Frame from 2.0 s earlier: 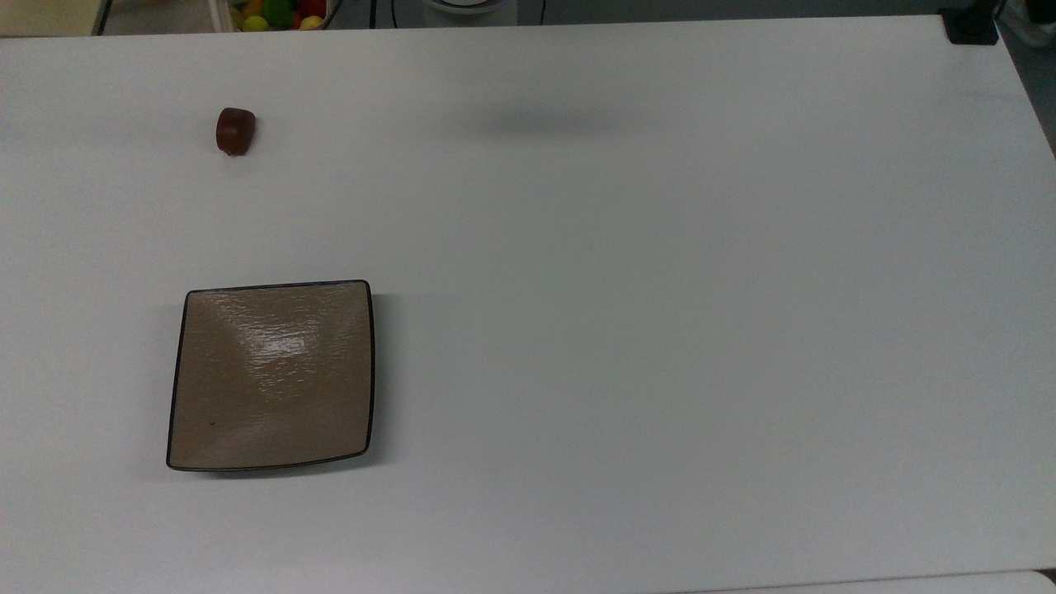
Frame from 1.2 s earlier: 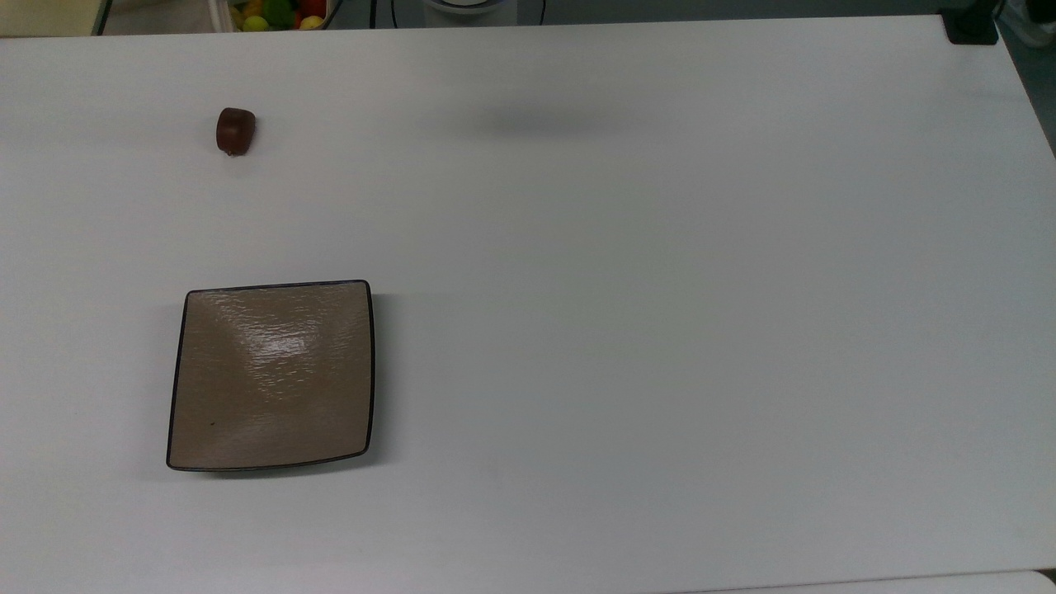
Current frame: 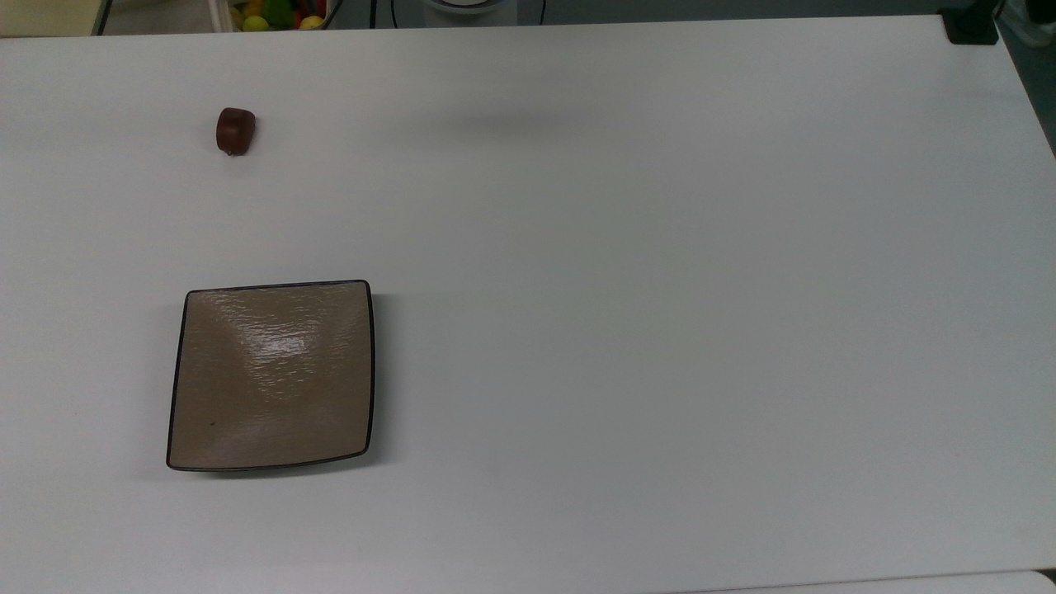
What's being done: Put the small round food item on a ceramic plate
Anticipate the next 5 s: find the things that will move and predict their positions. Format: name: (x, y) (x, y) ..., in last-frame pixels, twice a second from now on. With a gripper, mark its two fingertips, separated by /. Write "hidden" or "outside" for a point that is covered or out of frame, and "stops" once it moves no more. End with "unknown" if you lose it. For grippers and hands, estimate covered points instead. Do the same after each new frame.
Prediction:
small reddish-brown food item: (236, 132) (236, 132) (236, 132) (236, 132) (236, 132) (236, 132) (235, 132) (228, 132) (221, 130) (194, 104) (218, 61)
gripper: (314, 5)/outside (215, 15)/(307, 10) (175, 48)/(254, 52) (174, 76)/(245, 83) (183, 105)/(249, 114) (193, 120)/(257, 130) (199, 122)/(260, 128) (221, 129)/(249, 131) (222, 131)/(236, 132) (197, 101)/(210, 101) (220, 62)/(233, 61)

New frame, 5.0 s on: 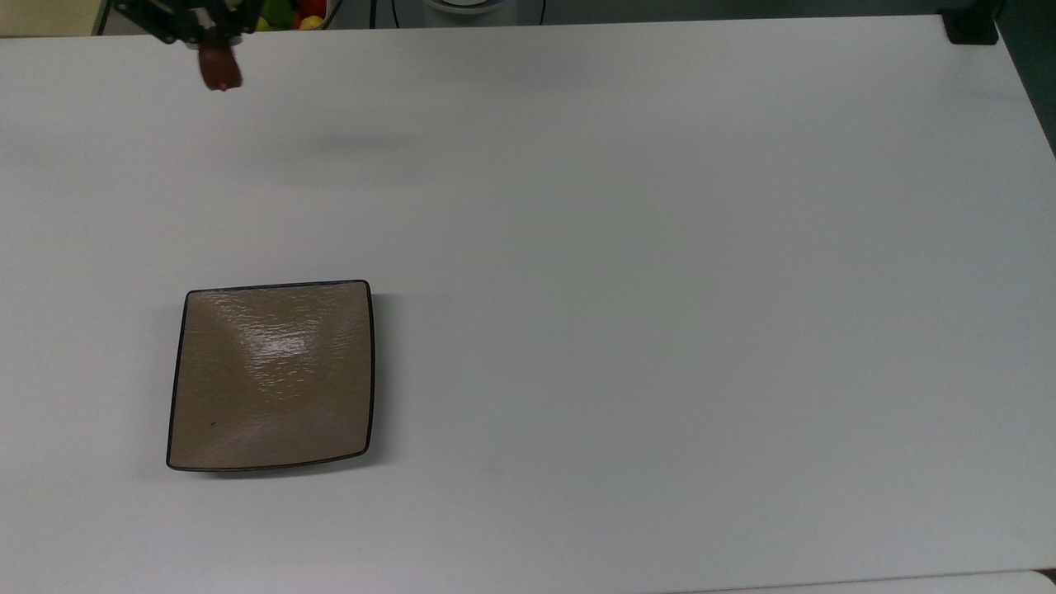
small reddish-brown food item: (218, 61) (266, 85) (253, 170) (246, 277) (255, 342) (267, 363) (280, 379) (289, 388) stops
gripper: (219, 62)/(233, 61) (267, 86)/(281, 83) (245, 178)/(259, 176) (242, 280)/(258, 278) (252, 342)/(266, 340) (260, 365)/(276, 363) (263, 377)/(297, 372) (250, 379)/(314, 370) (227, 374)/(310, 364) (211, 177)/(307, 166) outside

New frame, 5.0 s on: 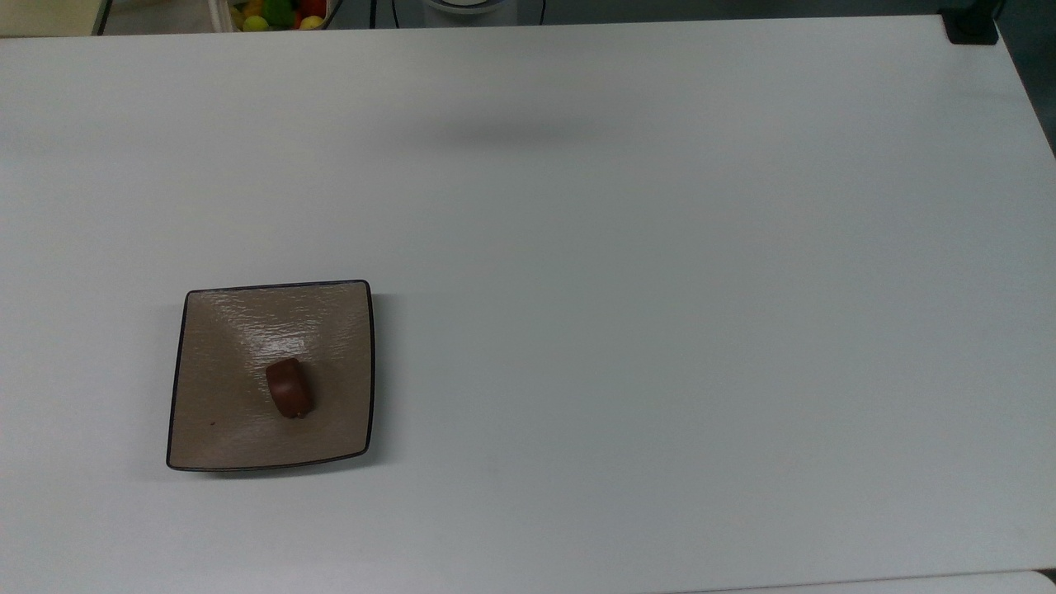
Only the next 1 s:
gripper: outside outside (421, 5)/outside

